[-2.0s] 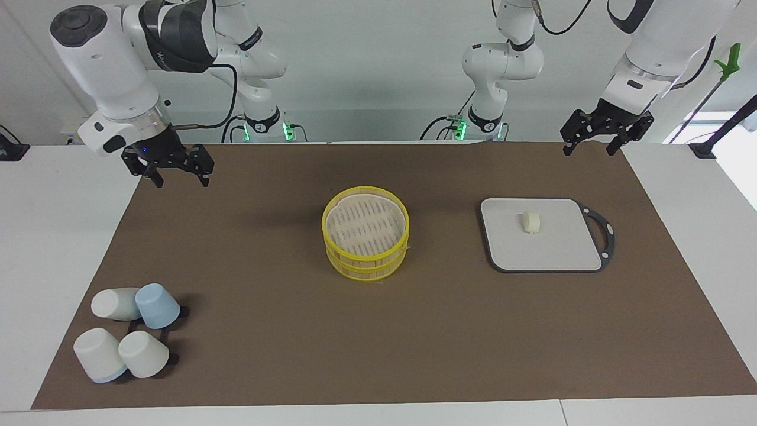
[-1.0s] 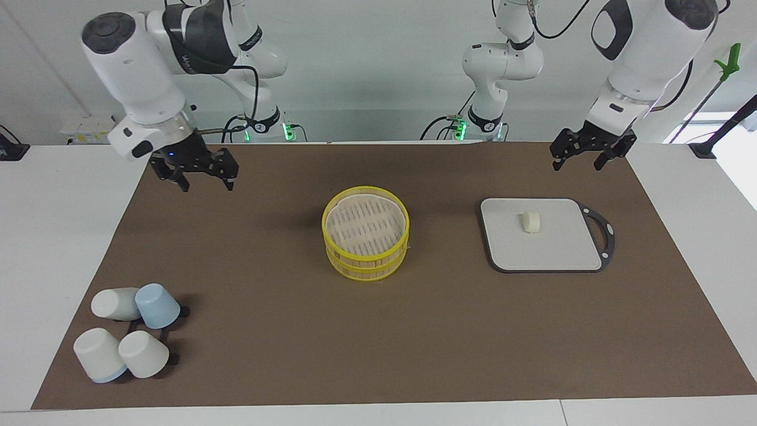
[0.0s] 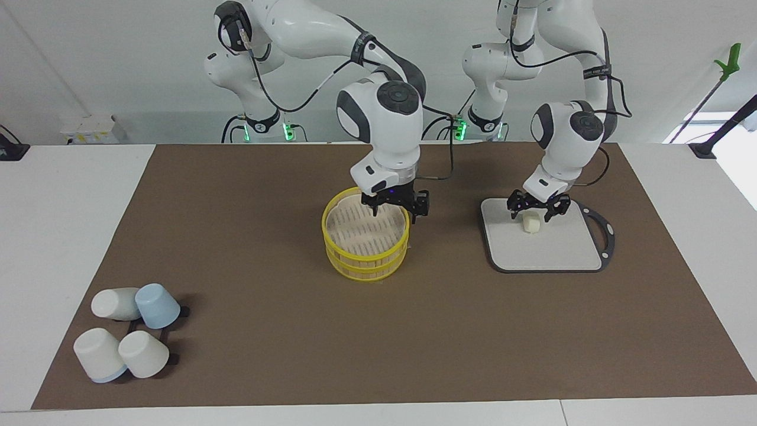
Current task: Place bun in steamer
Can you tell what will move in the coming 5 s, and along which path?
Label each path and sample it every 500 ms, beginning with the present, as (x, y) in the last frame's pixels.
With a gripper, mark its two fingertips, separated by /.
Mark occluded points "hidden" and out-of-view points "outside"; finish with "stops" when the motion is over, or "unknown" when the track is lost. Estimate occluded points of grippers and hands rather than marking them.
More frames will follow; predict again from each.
yellow-rimmed steamer lid: (365, 226) (365, 226) (365, 226) (350, 231) (258, 253) (222, 262) (189, 270) (189, 270) (189, 269) (194, 266) (274, 233)
small white bun: (531, 221) (529, 221) (529, 222) (530, 222) (524, 222) (455, 223) (388, 225) (363, 232) stops
robot's left gripper: (512, 220)/(542, 223) (515, 222)/(537, 224) (518, 224)/(536, 225) (523, 224)/(537, 225) (530, 223)/(533, 223) (480, 224)/(482, 224) (383, 227)/(386, 226) (360, 237)/(367, 235) (351, 237)/(381, 231) (387, 227)/(418, 219) (515, 182)/(550, 178)
robot's right gripper: (393, 217)/(427, 223) (395, 224)/(427, 231) (403, 230)/(415, 232) (363, 240)/(366, 240) (244, 254)/(247, 253) (242, 252)/(246, 252) (242, 252)/(246, 252) (240, 253)/(244, 252) (241, 253)/(244, 252) (245, 252)/(249, 251) (328, 229)/(331, 229)

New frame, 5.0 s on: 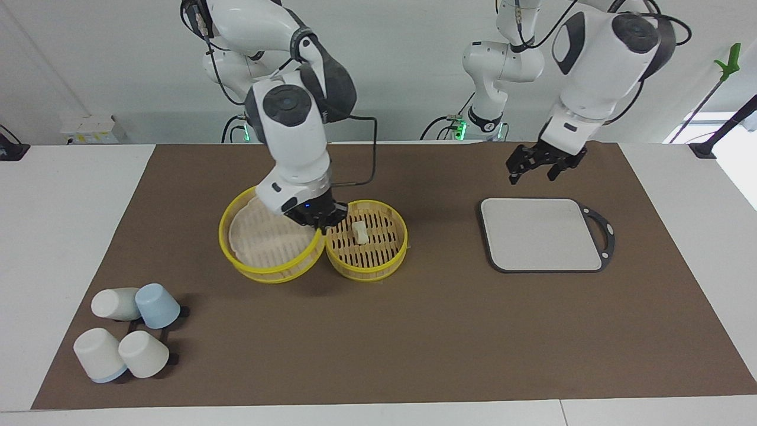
yellow-rimmed steamer lid: (272, 234) (329, 205) (352, 209) (363, 217) (364, 222) stops
robot's left gripper: (511, 183)/(546, 179) (566, 158)/(602, 158) stops
robot's right gripper: (324, 230)/(328, 231) (394, 207)/(397, 207) (403, 218)/(407, 219) (406, 224)/(409, 225) (404, 228)/(407, 228) (405, 232)/(408, 232) (404, 232)/(407, 233) (395, 231)/(416, 233) (314, 218)/(353, 219) (202, 202)/(245, 200) (177, 188)/(220, 187)

